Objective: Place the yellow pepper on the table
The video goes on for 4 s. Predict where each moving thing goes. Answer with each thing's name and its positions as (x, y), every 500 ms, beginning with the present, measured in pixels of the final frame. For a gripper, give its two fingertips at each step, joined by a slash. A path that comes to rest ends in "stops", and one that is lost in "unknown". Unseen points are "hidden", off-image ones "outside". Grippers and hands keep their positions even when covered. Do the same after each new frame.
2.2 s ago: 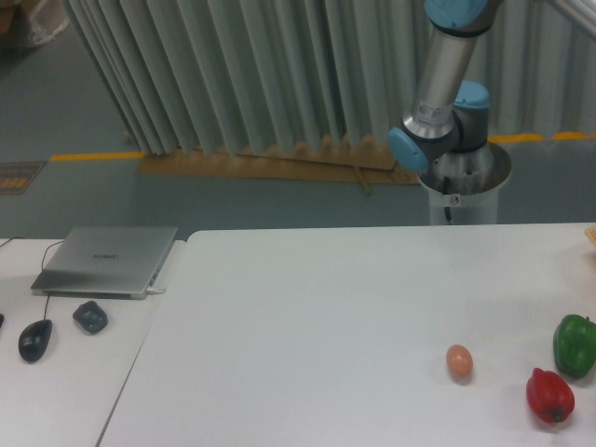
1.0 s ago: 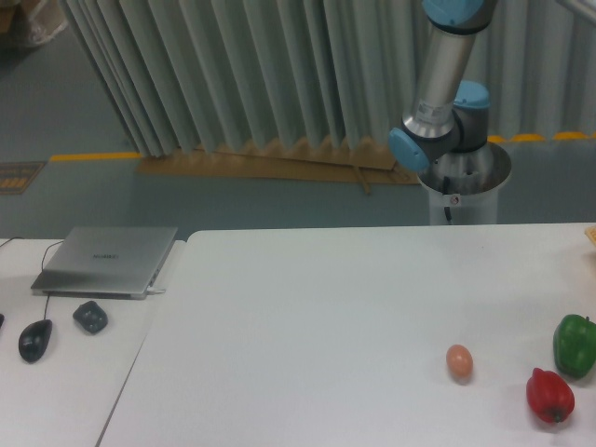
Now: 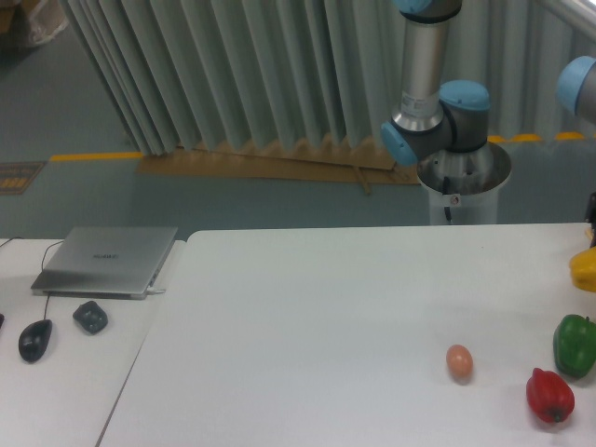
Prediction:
yellow bell pepper: (592, 270) (554, 297) (503, 304) (477, 309) (488, 314) (484, 312) stops
gripper: outside (588, 298)/(557, 281) (520, 306)/(494, 290) (507, 308)/(483, 292) (522, 309)/(486, 286) (524, 310)/(484, 285) (552, 292)/(504, 270) (537, 286)/(490, 264) (519, 261)/(474, 238)

